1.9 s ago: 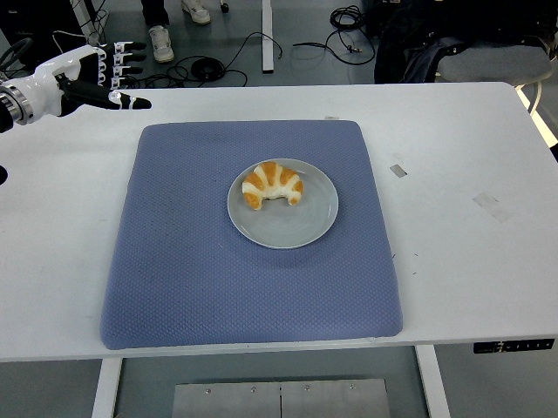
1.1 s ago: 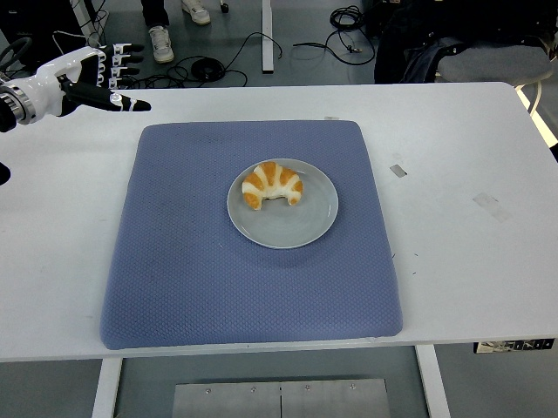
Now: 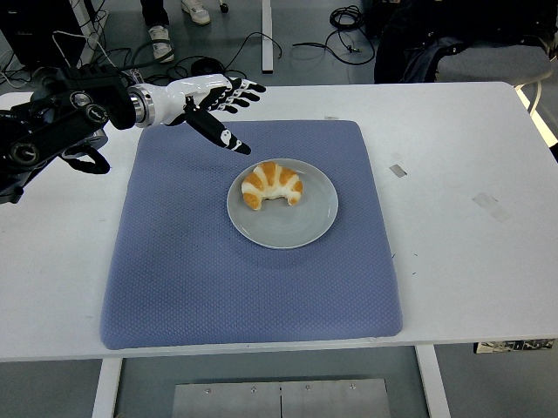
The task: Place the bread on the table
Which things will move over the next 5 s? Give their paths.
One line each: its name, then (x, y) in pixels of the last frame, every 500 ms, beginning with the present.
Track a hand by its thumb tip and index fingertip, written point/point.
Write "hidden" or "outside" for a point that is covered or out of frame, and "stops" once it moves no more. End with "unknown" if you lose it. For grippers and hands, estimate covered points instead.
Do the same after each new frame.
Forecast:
white and black five-fingered robot hand: (250, 152)/(265, 89) (262, 175)/(284, 118) (260, 183)/(282, 134) (260, 188)/(283, 145) (268, 190)/(291, 150) (266, 189)/(286, 152) (266, 189)/(286, 152) (264, 187)/(284, 152) (262, 191)/(283, 156) (263, 191)/(283, 158) (262, 194)/(281, 162)

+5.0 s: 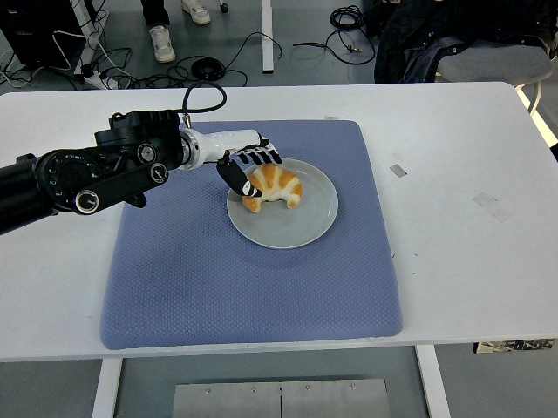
croissant bread: (272, 186) (271, 186) (270, 189) (270, 192) (265, 193) (263, 188) (250, 172) (199, 154) (172, 159) (175, 171) (175, 171)
white and black five-fingered robot hand: (262, 194)/(281, 162) (259, 191)/(279, 159) (262, 192)/(282, 162) (262, 194)/(282, 166) (260, 192)/(277, 170) (259, 187)/(276, 165) (244, 171)/(261, 149) (194, 153)/(210, 133) (167, 158)/(182, 138) (171, 170)/(185, 150) (169, 170)/(185, 143)

